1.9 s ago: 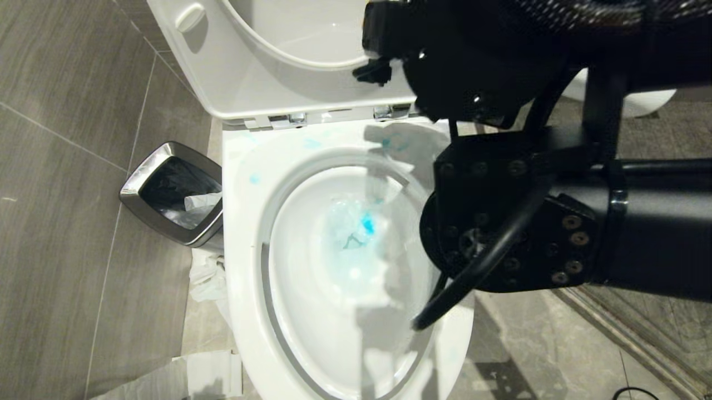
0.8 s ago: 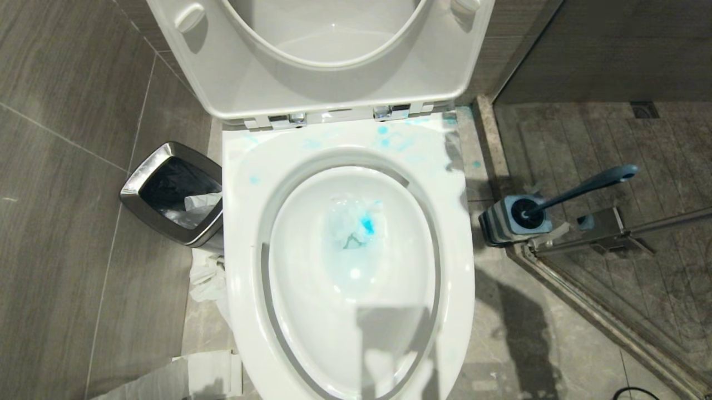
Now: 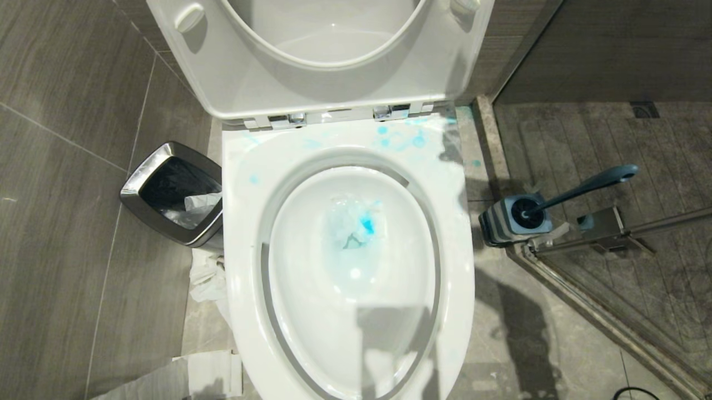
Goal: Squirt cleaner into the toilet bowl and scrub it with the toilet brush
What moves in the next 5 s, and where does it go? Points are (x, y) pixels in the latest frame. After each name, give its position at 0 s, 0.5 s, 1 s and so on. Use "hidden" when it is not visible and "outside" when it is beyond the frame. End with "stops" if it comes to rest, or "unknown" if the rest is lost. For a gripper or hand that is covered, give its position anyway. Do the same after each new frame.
white cleaner bottle with orange cap: hidden hidden hidden hidden hidden hidden hidden hidden hidden (638, 25) (551, 16)

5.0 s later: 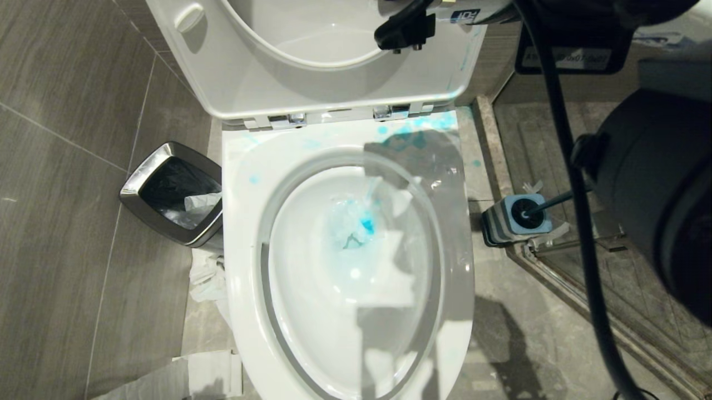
white cleaner bottle with orange cap: (551, 16) (507, 25) (502, 38) (512, 77) hidden hidden hidden hidden hidden (601, 27) (583, 37)
robot's right gripper: outside outside outside (530, 14) outside outside outside outside outside outside outside

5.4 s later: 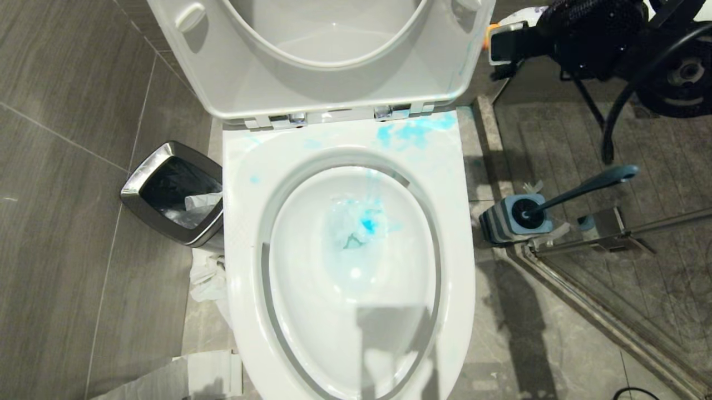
white cleaner bottle with orange cap: (551, 40) (534, 85) (541, 61) (526, 78) (503, 104) (481, 124) (469, 144) (465, 156) stops
robot's right gripper: (600, 17) (548, 80) (564, 58) (536, 85) (510, 114) (482, 133) (463, 154) (458, 165) stops

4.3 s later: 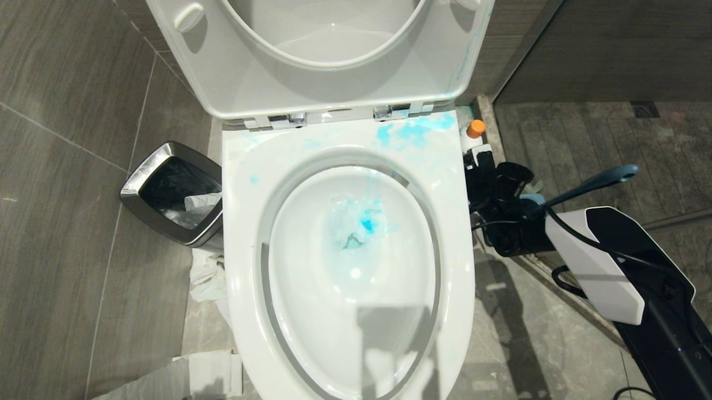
blue toilet brush with black bristles: (565, 198) (571, 195) (577, 191) stops
robot's right gripper: (459, 167) (459, 166) (460, 164) (460, 165) (462, 167) (462, 173) (465, 167) (468, 166) (488, 177) (577, 136) outside

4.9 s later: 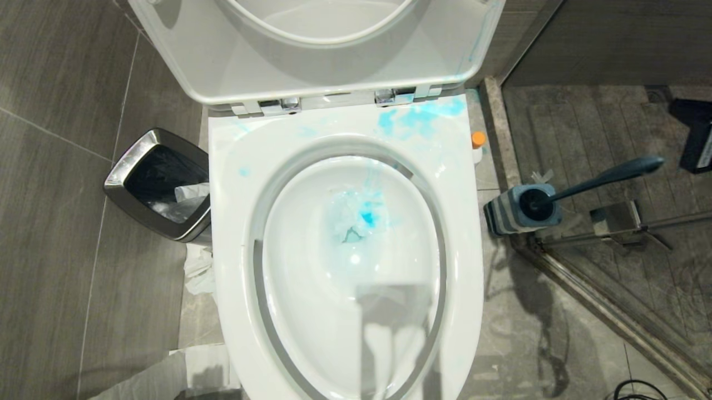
robot's right gripper: (695, 112) outside outside outside outside outside outside (681, 272) (606, 238) (588, 211) (570, 184)

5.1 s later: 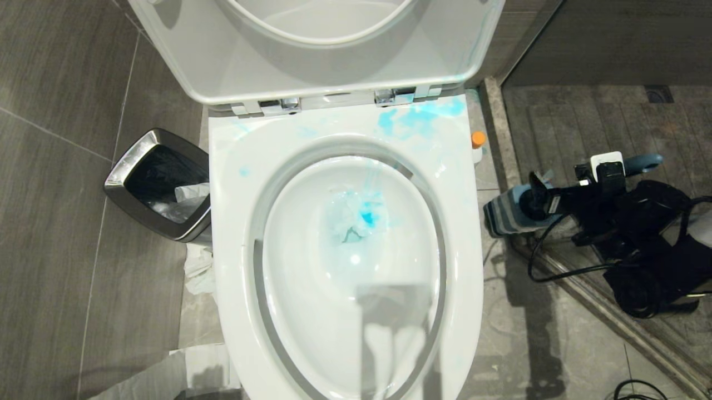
white cleaner bottle with orange cap: (468, 163) (468, 163) (468, 163) (468, 163) (468, 163) (468, 163) (468, 163) (468, 163) (468, 164) (462, 173) (456, 182)
blue toilet brush with black bristles: (582, 187) (574, 180) (566, 173) (589, 166) (632, 175) (668, 211) (646, 224) (599, 168) (489, 129) (462, 117) (435, 104)
robot's right gripper: (568, 180) (563, 169) (565, 166) (586, 163) (672, 145) outside outside outside (528, 14) (453, 12) outside

